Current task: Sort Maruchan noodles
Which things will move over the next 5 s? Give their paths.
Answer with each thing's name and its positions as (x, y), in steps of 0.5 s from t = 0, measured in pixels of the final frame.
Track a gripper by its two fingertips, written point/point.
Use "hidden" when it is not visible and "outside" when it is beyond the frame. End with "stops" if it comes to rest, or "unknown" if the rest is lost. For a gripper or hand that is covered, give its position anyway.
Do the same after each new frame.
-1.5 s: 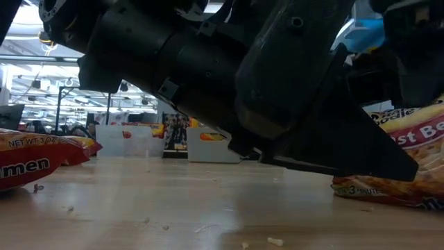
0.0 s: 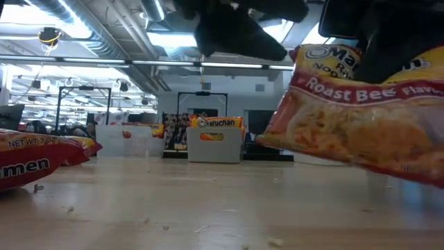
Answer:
red and yellow roast beef ramen packet: (364, 113) (361, 108) (357, 103) (355, 98) (357, 94) (357, 92) (356, 106) (355, 119) (354, 130) (352, 126) (338, 102)
robot's left gripper: (285, 57)/(303, 21) (325, 32)/outside (320, 65)/(351, 8) (307, 69)/(340, 36) (328, 57)/(354, 17) (319, 65)/(332, 44) (324, 58)/(332, 45) (314, 107)/(331, 88) (330, 119)/(341, 111) (333, 115)/(340, 109) (328, 89)/(334, 81)
robot's right gripper: (361, 89)/(358, 95) (357, 77)/(351, 84) (348, 51)/(342, 59) (356, 64)/(351, 71) (351, 66)/(346, 72) (351, 58)/(341, 71) (401, 27)/(358, 76) (384, 30)/(347, 74) outside/(384, 54) outside outside

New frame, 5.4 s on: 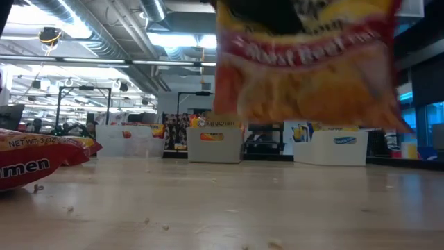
red and yellow roast beef ramen packet: (307, 50) (212, 33) (163, 81) (143, 115) (145, 130) (140, 134) (137, 138) stops
translucent white plastic bin: (130, 141) (130, 141) (130, 141) (130, 141) (140, 142) (137, 142) stops
robot's left gripper: (295, 45)/(297, 35) (210, 32)/(208, 28) (162, 77)/(162, 77) (142, 109)/(141, 109) (153, 125)/(152, 125) (145, 131)/(146, 132) (142, 121)/(144, 123) (158, 92)/(159, 90) (169, 45)/(166, 30) (82, 49)/(62, 19) outside
robot's right gripper: outside (400, 119)/(393, 132) (376, 134)/(374, 141) (367, 126)/(367, 134) (364, 118)/(364, 130) (363, 116)/(364, 129) (363, 116)/(363, 129) (374, 122)/(373, 136) (360, 106)/(356, 125) (349, 65)/(329, 111) (316, 53)/(291, 120)

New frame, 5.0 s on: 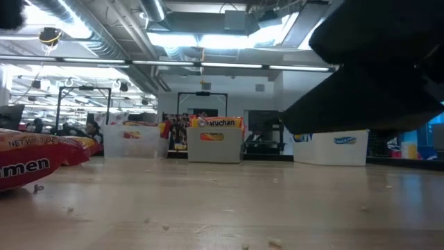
red and yellow roast beef ramen packet: (24, 159) (43, 149) (111, 169) (113, 169) (119, 170) (161, 169) (201, 167) (198, 162) (195, 155) (195, 157) (182, 154)
robot's left gripper: outside outside (100, 147)/(74, 143) (120, 34)/outside (0, 159)/outside (156, 138)/(159, 130) (143, 86)/(137, 61) (133, 162)/(120, 144) (120, 184)/(104, 176) (129, 178)/(117, 171) (132, 179)/(119, 174)
robot's right gripper: (316, 53)/(291, 120) (260, 95)/(259, 135) (204, 116)/(220, 133) (198, 127)/(213, 143) (211, 139)/(224, 155) (191, 177)/(207, 196) (311, 39)/(292, 79) (256, 114)/(263, 132) (229, 75)/(243, 128) (211, 120)/(242, 179) (181, 114)/(203, 159)

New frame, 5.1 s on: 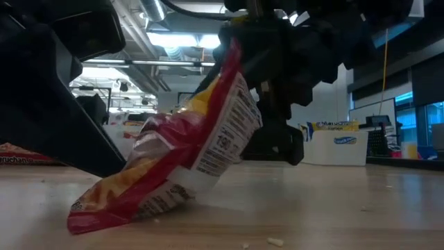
red and yellow roast beef ramen packet: (179, 153) (175, 153) (173, 142) (171, 132) (171, 122) (199, 106) (231, 67) (251, 20) (255, 11) (253, 6) (252, 7)
robot's left gripper: (131, 180)/(119, 174) (114, 108)/(95, 88) (182, 109)/(167, 70) (179, 126)/(151, 71) (164, 127)/(144, 93) (173, 117)/(157, 90) (215, 62)/(207, 28) (248, 6)/outside (249, 5)/outside outside outside
robot's right gripper: (185, 120)/(203, 157) (198, 121)/(204, 145) (197, 117)/(197, 137) (187, 110)/(185, 125) (174, 88)/(174, 105) (268, 47)/(247, 93) outside/(401, 108) (371, 28)/(362, 61) outside/(298, 23) outside outside

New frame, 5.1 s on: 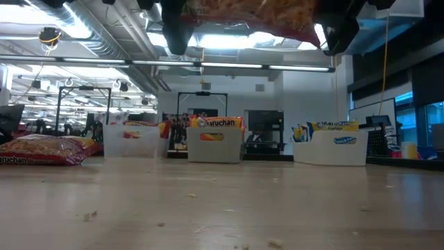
red and yellow roast beef ramen packet: (251, 7) (258, 29) (245, 57) (237, 73) (238, 73) (227, 69) (196, 59) (153, 74) (142, 107) (138, 126) (135, 137)
robot's left gripper: outside outside (229, 44)/(225, 20) (236, 73)/(231, 50) (235, 69)/(233, 58) (231, 62)/(230, 58) (195, 54)/(194, 51) (149, 66)/(148, 66) (146, 99)/(146, 99) (143, 125)/(142, 125) (144, 125)/(143, 126)
robot's right gripper: outside (269, 19)/(268, 38) (246, 73)/(248, 83) (242, 76)/(245, 85) (240, 73)/(244, 84) (261, 57)/(262, 77) (308, 78)/(307, 94) (302, 114)/(307, 125) (301, 112)/(307, 124) stops

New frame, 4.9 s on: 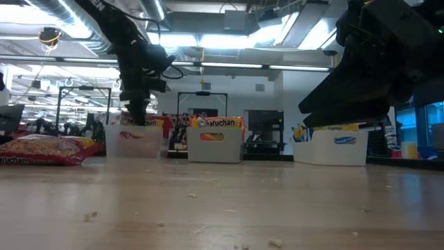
red and yellow roast beef ramen packet: (46, 150) (46, 150) (46, 150) (46, 150) (46, 150) (54, 151) (68, 153) (90, 156) (117, 164) (125, 169) (126, 168)
robot's left gripper: (145, 127)/(144, 128) (147, 111)/(148, 114) (201, 42)/(200, 33) outside (161, 60)/(161, 53) (75, 101)/(77, 102) (57, 142)/(56, 145) (98, 151)/(91, 147) (145, 147)/(127, 140) (76, 114)/(31, 105) (73, 157)/(34, 156)
robot's right gripper: (300, 110)/(306, 123) (300, 108)/(306, 123) (303, 106)/(306, 124) (303, 105)/(307, 125) (304, 106)/(306, 124) (303, 107)/(305, 123) (300, 105)/(304, 121) (301, 100)/(303, 119) (298, 76)/(299, 107) (279, 35)/(281, 79) (188, 73)/(204, 113)

